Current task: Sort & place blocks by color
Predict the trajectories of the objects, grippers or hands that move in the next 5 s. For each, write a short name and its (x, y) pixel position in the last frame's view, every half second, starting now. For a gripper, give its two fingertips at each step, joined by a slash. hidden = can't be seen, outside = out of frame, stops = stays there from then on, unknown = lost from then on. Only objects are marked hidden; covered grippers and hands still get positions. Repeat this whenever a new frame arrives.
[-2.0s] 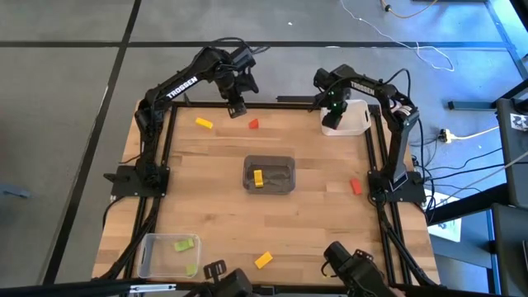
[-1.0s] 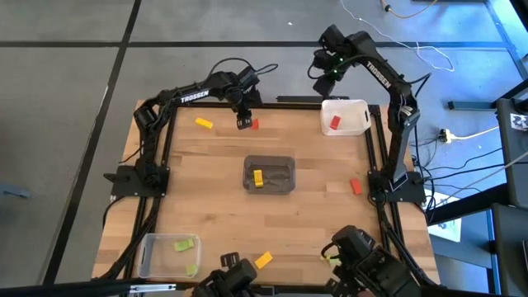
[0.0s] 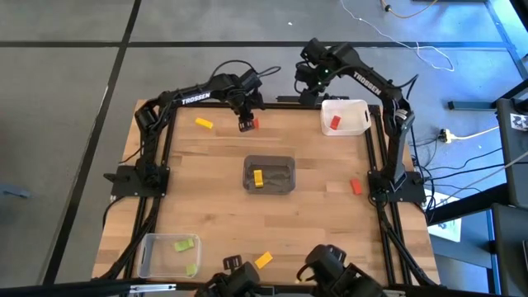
red wedge block: (254, 124) (254, 124) (254, 124) (254, 124) (254, 124) (254, 124) (254, 123) (254, 122) (257, 119) (268, 110) (285, 101)
robot's left gripper: (251, 117)/(252, 121) (252, 119)/(253, 123) (252, 115)/(255, 124) (255, 114)/(257, 126) (254, 115)/(257, 126) (253, 117)/(256, 128) (255, 118)/(258, 129) (257, 123)/(259, 131) (260, 121)/(261, 126) (271, 106)/(272, 111) (292, 96)/(291, 102)
robot's right gripper: (304, 101)/(306, 96) (297, 97)/(299, 92) (294, 94)/(296, 88) (294, 93)/(296, 88) (292, 91)/(295, 86) (291, 90)/(294, 85) (291, 89)/(293, 84) (291, 89)/(293, 84) (292, 92)/(293, 86) (310, 93)/(312, 86) (330, 99)/(333, 91)

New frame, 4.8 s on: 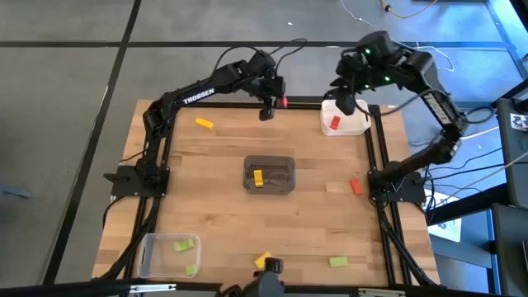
red wedge block: (282, 101) (291, 100) (295, 97) (299, 101) (300, 99) (303, 87) (304, 80) stops
robot's left gripper: (285, 100)/(285, 106) (297, 97)/(296, 103) (299, 97)/(299, 102) (306, 100)/(305, 105) (302, 97)/(302, 101) (310, 86)/(309, 92) (309, 77)/(307, 82) stops
robot's right gripper: (327, 93)/(330, 86) (324, 103)/(327, 96) (317, 105)/(319, 98) (318, 110)/(319, 101) (313, 110)/(313, 101) (311, 103)/(312, 95) (312, 94)/(315, 87) (305, 88)/(309, 81) (308, 84)/(310, 80) (306, 87)/(310, 79) (301, 89)/(305, 79)

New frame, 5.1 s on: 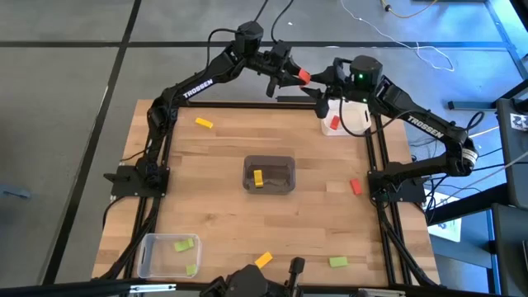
red wedge block: (304, 78) (303, 78) (304, 81) (305, 82) (305, 82) (307, 80) (330, 78) (347, 88) (347, 110) (344, 120) hidden
robot's left gripper: (308, 76)/(306, 82) (307, 77)/(305, 83) (309, 81)/(307, 87) (310, 84)/(308, 89) (310, 83)/(308, 88) (306, 75)/(303, 84) (292, 67)/(291, 76) (286, 69)/(286, 79) (279, 66)/(280, 77) (279, 71)/(280, 82) (275, 72)/(276, 83)
robot's right gripper: (301, 89)/(305, 78) (299, 92)/(303, 81) (299, 91)/(303, 81) (300, 91)/(302, 83) (300, 90)/(302, 83) (301, 89)/(303, 82) (323, 86)/(328, 80) (345, 98)/(352, 95) (344, 119)/(350, 118) (342, 128)/(347, 127) (340, 126)/(348, 124)

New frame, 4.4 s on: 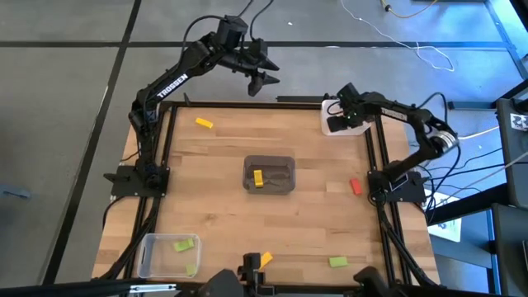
red rectangular block: (356, 186) (356, 186) (356, 186) (356, 186) (356, 186) (356, 186) (356, 186) (354, 186) (347, 182) stops
robot's left gripper: (279, 70)/(280, 81) (276, 71)/(278, 82) (270, 80)/(271, 90) (270, 82)/(271, 92) (270, 82)/(271, 92) (270, 83)/(271, 93) (271, 83)/(271, 93) (271, 83)/(271, 93) (270, 82)/(270, 92) (268, 84)/(268, 95) (268, 87)/(267, 98)
robot's right gripper: (342, 126)/(348, 125) (339, 127)/(347, 125) (351, 143)/(358, 138) (358, 174)/(366, 170) (352, 182)/(362, 180) (349, 180)/(359, 179) (350, 184)/(360, 184) (346, 184)/(356, 183) (337, 178)/(346, 176) stops

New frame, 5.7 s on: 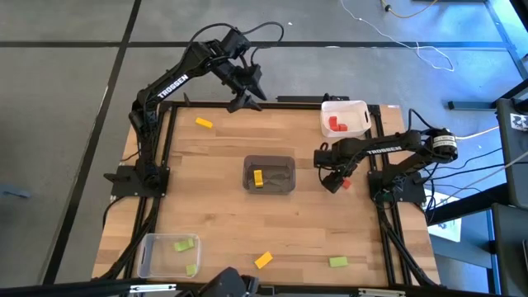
red rectangular block: (345, 181) (345, 182) (346, 182) hidden hidden hidden (341, 120) stops
robot's left gripper: (266, 100)/(262, 110) (266, 101)/(262, 110) (265, 102)/(261, 111) (264, 102)/(261, 111) (262, 105)/(258, 114) (261, 105)/(257, 114) (261, 105)/(257, 114) (260, 104)/(257, 113) (236, 100)/(239, 109) (229, 112)/(234, 119) (242, 134)/(244, 142)
robot's right gripper: (339, 181)/(345, 174) (337, 182)/(343, 175) (339, 187)/(344, 180) (332, 178)/(336, 173) (323, 156)/(327, 152) (332, 122)/(337, 118) (338, 119)/(343, 117) (336, 122)/(345, 118) (332, 114)/(342, 109) (327, 104)/(333, 96) (348, 145)/(348, 133)

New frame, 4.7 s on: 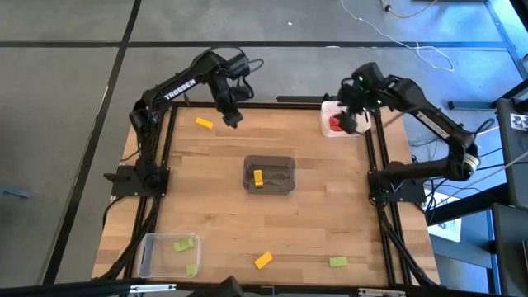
green block: (338, 262) (338, 262) (338, 262) (338, 262) (338, 262) (338, 262) (335, 263) (334, 263) (333, 263) (331, 259) (328, 251)
robot's left gripper: (232, 122)/(236, 128) (244, 144)/(245, 152) (246, 161)/(245, 170) (238, 157)/(237, 168) (237, 154)/(237, 166) (236, 171)/(232, 183) (237, 176)/(232, 189) stops
robot's right gripper: (332, 117)/(336, 106) (361, 163)/(358, 151) (373, 205)/(366, 194) (360, 239)/(354, 227) (351, 263)/(346, 249) (346, 272)/(342, 259) (341, 270)/(338, 256) (339, 270)/(337, 256) (336, 271)/(335, 257) (334, 270)/(334, 257) (333, 264)/(333, 256)

